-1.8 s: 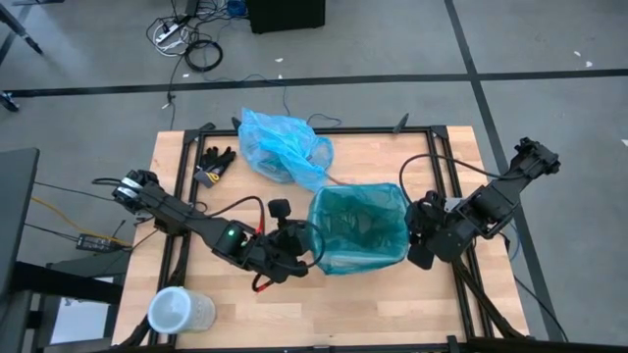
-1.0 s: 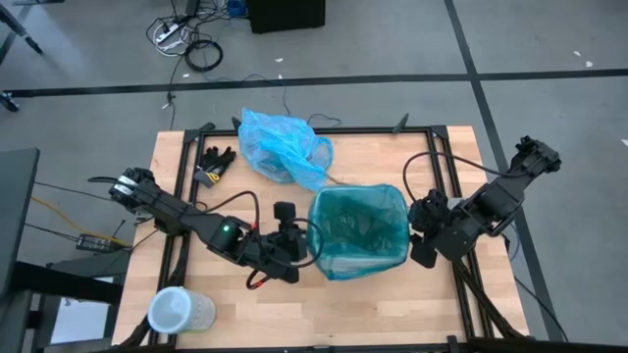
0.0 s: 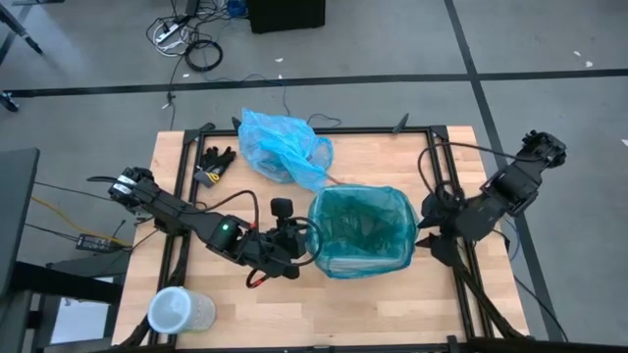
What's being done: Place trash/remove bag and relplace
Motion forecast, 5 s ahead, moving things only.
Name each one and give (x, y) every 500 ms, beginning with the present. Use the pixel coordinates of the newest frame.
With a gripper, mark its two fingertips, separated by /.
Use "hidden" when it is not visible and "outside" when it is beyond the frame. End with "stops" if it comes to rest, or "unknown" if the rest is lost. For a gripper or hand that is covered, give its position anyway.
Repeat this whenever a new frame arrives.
small trash bin: (360, 232) (360, 232) (359, 232) (359, 233) (357, 234) (356, 234) (356, 235) (355, 237) (353, 240) stops
blue plastic bin liner: (362, 230) (361, 230) (360, 230) (359, 230) (357, 232) (356, 233) (356, 234) (355, 236) (353, 239) stops
robot's left gripper: (312, 225)/(313, 232) (311, 224)/(312, 231) (311, 223)/(312, 230) (312, 221)/(313, 228) (311, 221)/(312, 228) (310, 222)/(311, 229) (304, 223)/(305, 231) (303, 224)/(304, 231) (300, 225)/(300, 237) (292, 225)/(293, 238) (293, 267)/(294, 281)
robot's right gripper: (416, 246)/(418, 229) (418, 216)/(419, 206) (408, 200)/(409, 200) (402, 200)/(402, 200) (392, 214)/(392, 214) (389, 214)/(389, 214) (392, 209)/(392, 209) (391, 214)/(391, 214) (392, 218)/(393, 213) (391, 215)/(391, 213) (386, 219)/(386, 219)

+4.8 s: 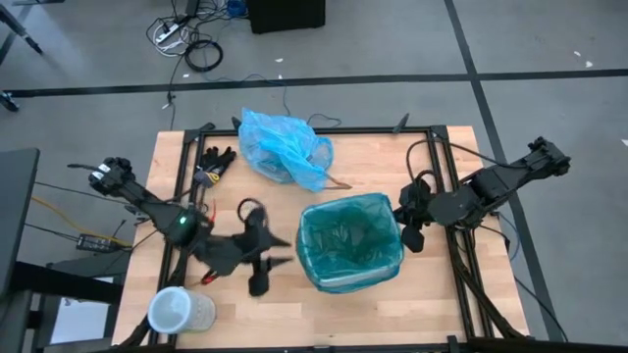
robot's left gripper: (291, 241)/(293, 254) (304, 281)/(306, 296) (324, 278)/(326, 286) (333, 284)/(333, 285) (328, 284)/(328, 284) (332, 295)/(332, 296) (321, 300)/(322, 308) (268, 270)/(269, 276) (238, 244)/(238, 248) (226, 245)/(225, 248) (229, 246)/(227, 249)
robot's right gripper: (388, 218)/(388, 217) (387, 218)/(387, 218) (385, 216)/(386, 216) (387, 223)/(387, 222) (385, 231)/(385, 231) (390, 232)/(390, 230) (395, 235)/(395, 225) (433, 218)/(427, 209) (434, 211)/(429, 203) (426, 234)/(419, 226) (409, 244)/(403, 237)

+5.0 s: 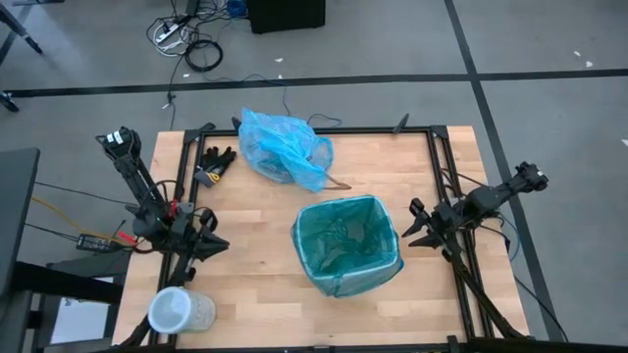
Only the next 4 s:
white plastic canister: (182, 311) (182, 311) (182, 311) (182, 311) (179, 327) stops
robot's left gripper: (229, 246)/(227, 249) (230, 247)/(229, 251) (224, 245)/(222, 248) (214, 267)/(211, 269) (152, 317)/(147, 317) stops
robot's right gripper: (409, 244)/(403, 237) (401, 234)/(397, 226) stops

